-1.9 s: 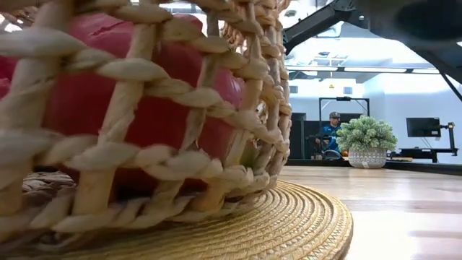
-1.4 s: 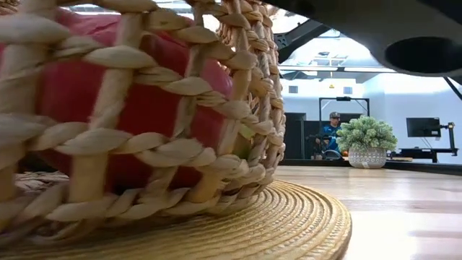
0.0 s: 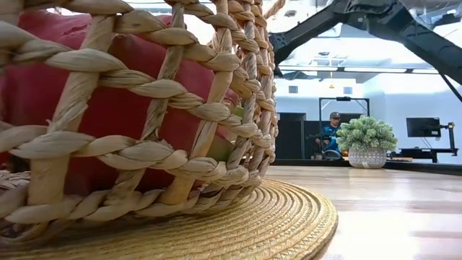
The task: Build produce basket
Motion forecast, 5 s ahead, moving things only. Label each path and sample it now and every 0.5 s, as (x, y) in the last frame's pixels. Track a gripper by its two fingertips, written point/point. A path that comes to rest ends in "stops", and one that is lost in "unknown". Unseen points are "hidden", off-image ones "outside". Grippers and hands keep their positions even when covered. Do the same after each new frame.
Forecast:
woven wicker basket: (119, 110) (119, 110) (113, 110) (105, 111) (106, 109) (107, 103) stops
round yellow placemat: (147, 221) (147, 221) (138, 218) (124, 214) stops
red dragon fruit: (110, 104) (110, 104) (98, 105) (81, 108) stops
right gripper: (231, 144)/(253, 147) (248, 116)/(264, 118) (235, 134)/(252, 137) (219, 148)/(236, 149) (219, 146)/(237, 148) (227, 124)/(241, 127) (229, 119)/(242, 122) (225, 153)/(239, 156) outside outside outside

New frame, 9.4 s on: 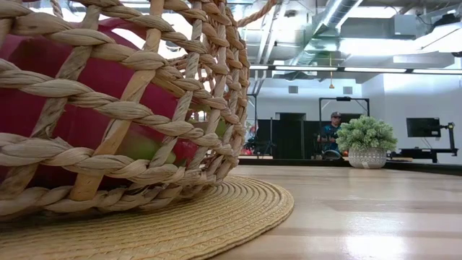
green lime: hidden (246, 155) (220, 154) (211, 154) (211, 154) (211, 154) (211, 154) (211, 154) hidden hidden hidden
right gripper: outside outside (266, 20)/(275, 31) (237, 73)/(249, 81) (223, 125)/(238, 130) (210, 148)/(229, 151) (199, 151)/(222, 153) (195, 152)/(219, 154) outside outside outside

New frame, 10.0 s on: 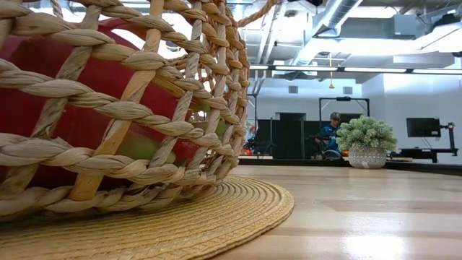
left gripper: outside outside outside outside outside outside outside outside outside (131, 96)/(164, 96) (137, 126)/(170, 126)

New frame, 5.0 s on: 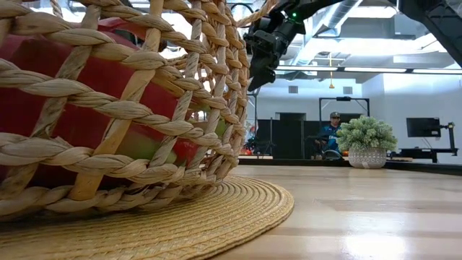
green lime: hidden hidden hidden hidden (165, 8) hidden (134, 7) (72, 12) hidden hidden hidden
left gripper: (137, 126)/(170, 126) (137, 148)/(166, 148) (134, 123)/(160, 123) (141, 73)/(168, 70) (149, 22)/(176, 18) (133, 7)/(155, 1) (116, 9)/(152, 9) (58, 15)/(97, 17) outside (83, 47)/(124, 42) (87, 54)/(130, 51)
right gripper: (245, 78)/(248, 91) (248, 79)/(251, 92) (248, 79)/(251, 92) (249, 80)/(252, 93) (250, 80)/(253, 93) (253, 80)/(257, 95) (257, 79)/(261, 95) stops

